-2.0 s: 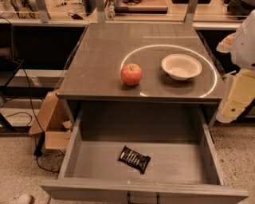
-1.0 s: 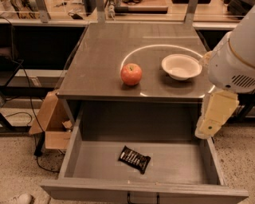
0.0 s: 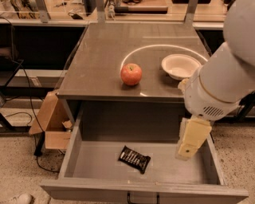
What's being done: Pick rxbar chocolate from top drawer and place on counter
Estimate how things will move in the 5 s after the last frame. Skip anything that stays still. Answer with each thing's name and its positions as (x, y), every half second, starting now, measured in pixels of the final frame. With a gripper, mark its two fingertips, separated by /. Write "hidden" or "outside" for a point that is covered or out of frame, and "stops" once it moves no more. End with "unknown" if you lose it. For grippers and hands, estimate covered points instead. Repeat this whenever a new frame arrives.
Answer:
robot gripper with yellow fingers: (182, 157)/(180, 86) (170, 161)/(171, 94) (162, 167)/(165, 102) (154, 174)/(158, 111) (147, 178)/(153, 117) (144, 179)/(151, 120) (137, 178)/(145, 121) (126, 179)/(136, 125) (121, 179)/(132, 127) (120, 178)/(133, 127) (121, 174)/(135, 126)

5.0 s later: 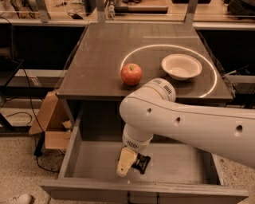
robot gripper with yellow fingers: (121, 174)/(135, 126) (120, 171)/(134, 125) (121, 167)/(132, 131) (125, 160)/(130, 143) (124, 161)/(130, 143) (121, 167)/(132, 134) (118, 173)/(133, 127) (117, 176)/(131, 130) (116, 175)/(130, 130) (117, 170)/(131, 130) (120, 165)/(129, 138)

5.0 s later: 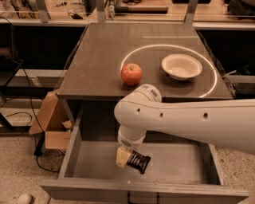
black rxbar chocolate bar: (134, 159) (134, 159) (134, 159) (134, 159) (134, 159) (134, 159) (134, 159) (135, 157) (135, 158) (133, 157) (129, 159)
robot gripper with yellow fingers: (120, 165)/(129, 138) (118, 170)/(132, 131) (119, 173)/(135, 130) (122, 173)/(138, 132) (125, 174)/(141, 134) (127, 172)/(140, 138) (131, 165)/(137, 149) (133, 163)/(137, 152) (133, 164)/(137, 153) (130, 163)/(134, 152) (127, 165)/(130, 154)

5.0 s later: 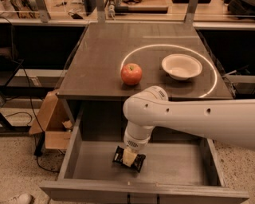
black rxbar chocolate bar: (129, 159) (128, 150) (128, 138) (129, 139) (129, 139) (130, 141) (120, 135) (105, 129) (97, 124) (89, 117) (85, 107)
robot gripper with yellow fingers: (127, 165)/(130, 154) (126, 155)/(130, 144) (126, 144)/(129, 133) (127, 145)/(130, 134) (128, 146)/(131, 134) (129, 148)/(132, 136) (121, 143)/(123, 129) (105, 137)/(108, 123) (98, 132)/(100, 118) (90, 124)/(92, 111) (85, 114)/(88, 102)

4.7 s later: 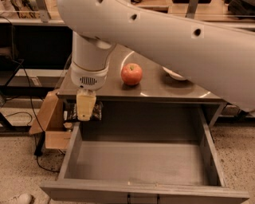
black rxbar chocolate bar: (82, 112) (86, 105) (90, 97) (91, 91) (84, 90) (77, 88) (76, 86) (74, 80) (71, 77) (75, 76) (80, 77)
robot gripper with yellow fingers: (84, 119)/(86, 106) (86, 112)/(89, 100) (89, 104)/(92, 92) (88, 98)/(92, 86) (82, 96)/(86, 84) (76, 94)/(79, 82) (75, 92)/(78, 81) (73, 85)/(75, 75) (71, 81)/(73, 72) (75, 81)/(78, 71) (79, 82)/(82, 73)

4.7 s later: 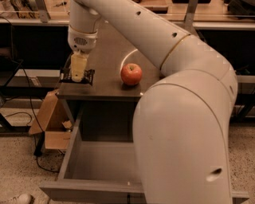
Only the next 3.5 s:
black rxbar chocolate bar: (77, 76) (81, 78) (86, 80) (88, 82) (88, 82) (88, 82) (88, 81) (89, 80)
robot gripper with yellow fingers: (76, 80)/(79, 71) (81, 82)/(83, 73) (85, 84)/(87, 76) (87, 86)/(89, 77) (87, 87)/(89, 78) (87, 87)/(89, 78) (86, 89)/(90, 74) (86, 90)/(91, 70)

